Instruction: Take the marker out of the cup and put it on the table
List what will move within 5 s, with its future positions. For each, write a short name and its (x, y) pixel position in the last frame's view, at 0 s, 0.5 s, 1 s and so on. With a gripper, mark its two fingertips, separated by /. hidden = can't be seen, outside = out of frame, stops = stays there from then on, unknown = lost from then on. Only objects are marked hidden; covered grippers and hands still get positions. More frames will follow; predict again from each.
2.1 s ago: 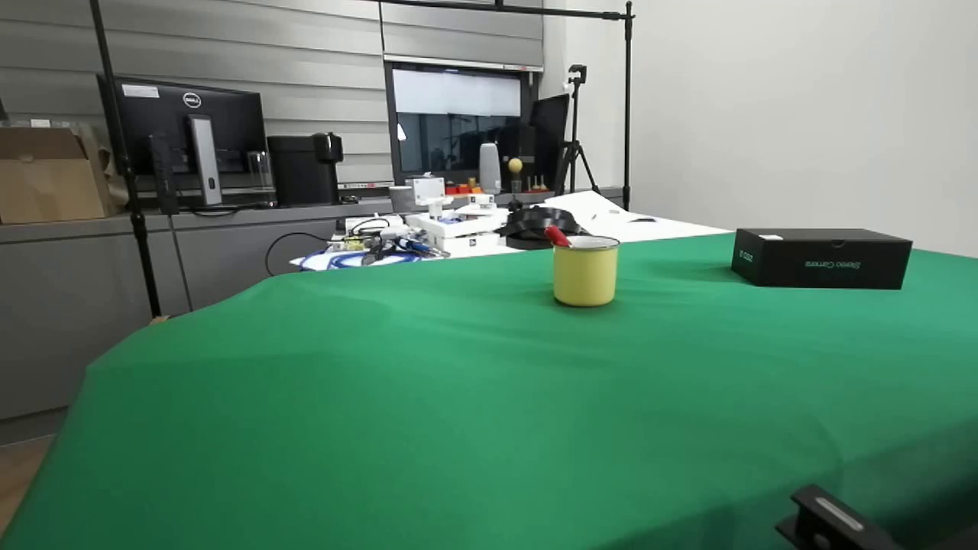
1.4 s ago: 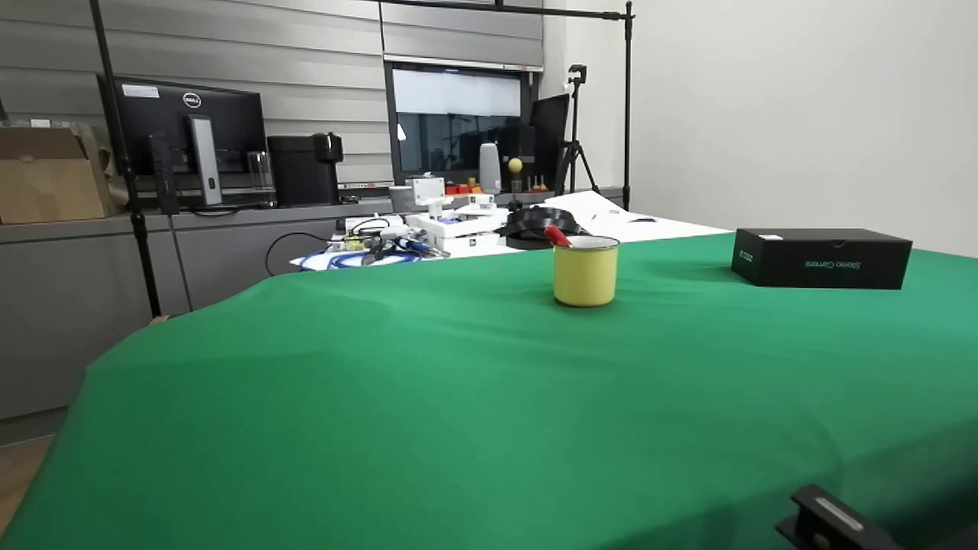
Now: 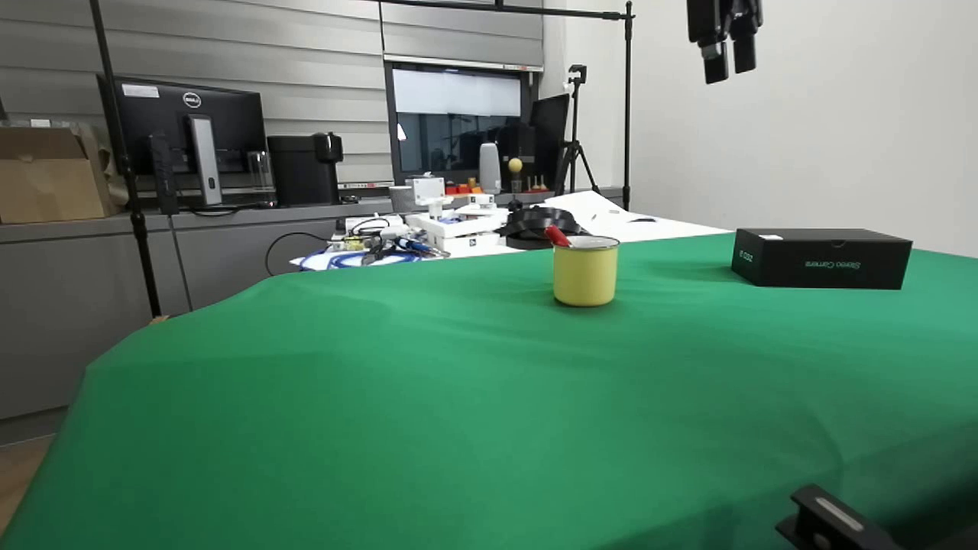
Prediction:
gripper: (740, 72)/(715, 82) (650, 102)/(649, 114) (604, 116)/(619, 129) (605, 115)/(619, 128) (605, 129)/(623, 145) (588, 181)/(609, 199) (571, 198)/(591, 216) (569, 204)/(585, 221) (567, 212)/(582, 229) (563, 222)/(577, 239) (560, 227)/(573, 243)

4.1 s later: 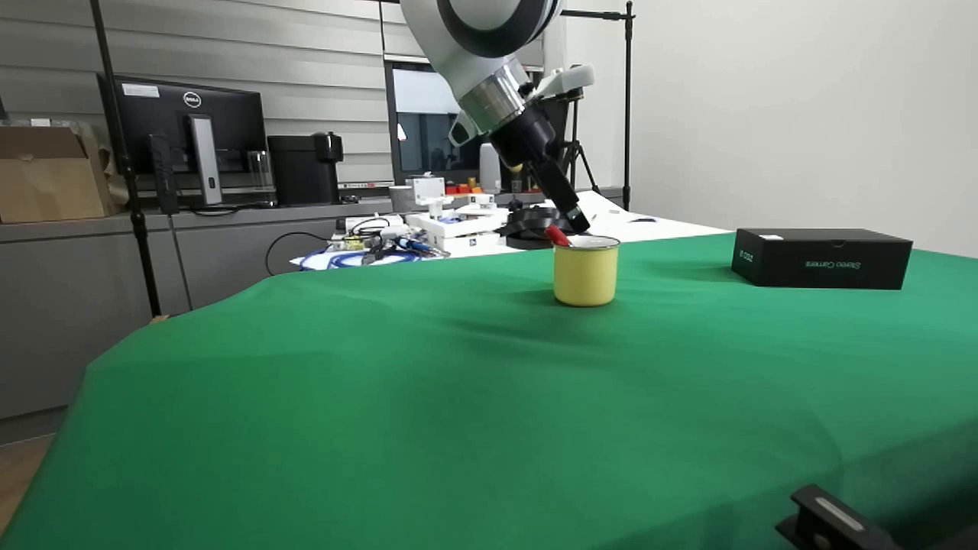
marker with red cap: (578, 261) (578, 261) (578, 261) (579, 259) (577, 249) (572, 215) (557, 197) (526, 223) (496, 249) (479, 272) (496, 291)
gripper: (567, 213)/(581, 230) (562, 223)/(576, 240) (561, 228)/(573, 244) (562, 237)/(567, 244) (560, 233)/(563, 237) (558, 195)/(560, 198) (539, 174)/(542, 177) (499, 179)/(505, 183) (467, 220)/(475, 225) (460, 262)/(469, 268) (470, 283)/(479, 289)

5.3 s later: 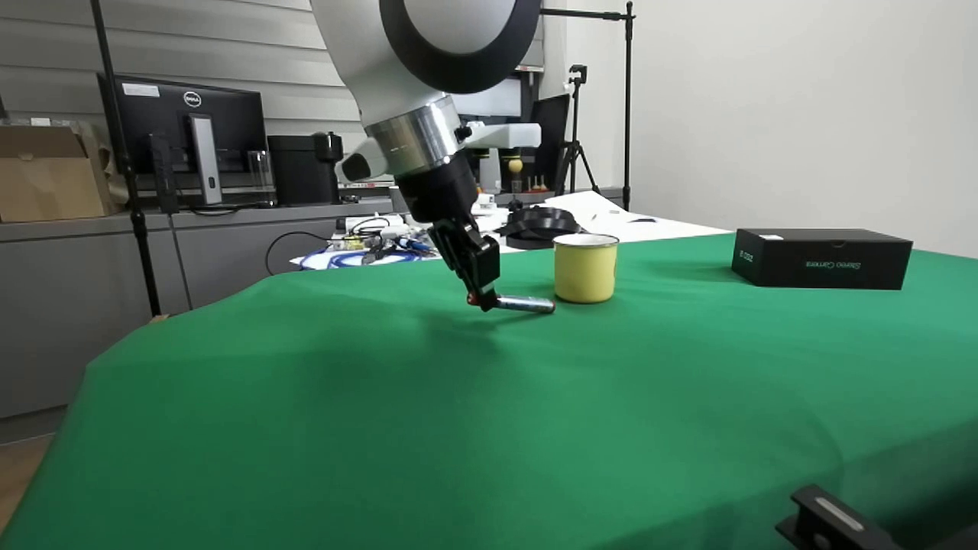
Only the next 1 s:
marker with red cap: (510, 302) (519, 318) (526, 324)
gripper: (480, 300)/(488, 305) (487, 309)/(496, 315) (475, 262)/(499, 275)

